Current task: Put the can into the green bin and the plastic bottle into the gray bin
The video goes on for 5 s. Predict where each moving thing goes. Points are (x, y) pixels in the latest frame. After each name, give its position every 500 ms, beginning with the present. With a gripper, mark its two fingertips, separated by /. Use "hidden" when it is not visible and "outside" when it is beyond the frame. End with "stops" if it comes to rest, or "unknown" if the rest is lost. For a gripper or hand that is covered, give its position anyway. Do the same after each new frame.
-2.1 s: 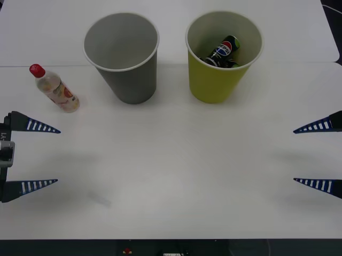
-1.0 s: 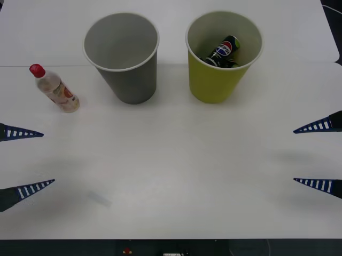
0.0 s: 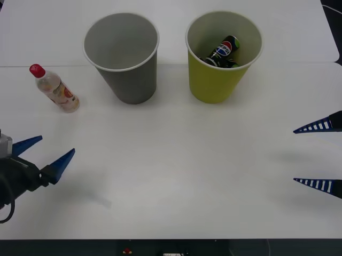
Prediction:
clear plastic bottle with red cap: (56, 90) (56, 90) (56, 90) (56, 90) (56, 90) (56, 90) (57, 89) (58, 86) (53, 82) (45, 79) (43, 68)
robot's left gripper: (72, 151)/(41, 139) (71, 139)/(41, 136) (70, 126)/(41, 127) (67, 110)/(39, 113) (66, 99)/(39, 102) (74, 89)/(47, 92) (72, 86)/(51, 89) (65, 87)/(59, 88) (66, 86)/(60, 86) (56, 86)/(50, 86) (55, 76)/(49, 75)

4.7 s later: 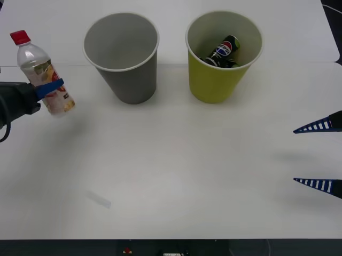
clear plastic bottle with red cap: (44, 76) (44, 62) (47, 36) (67, 15) (97, 11) (113, 16) (114, 50) (119, 60) (129, 56) (136, 58) (137, 61)
robot's left gripper: (55, 83)/(49, 83) (54, 71)/(47, 70) (51, 49)/(44, 46) (72, 14)/(65, 11) (107, 9)/(101, 6) (119, 18)/(111, 14) (135, 20)/(106, 3) (107, 22)/(82, 2) (71, 62)/(54, 36) (46, 119)/(36, 82) (27, 164)/(27, 121)

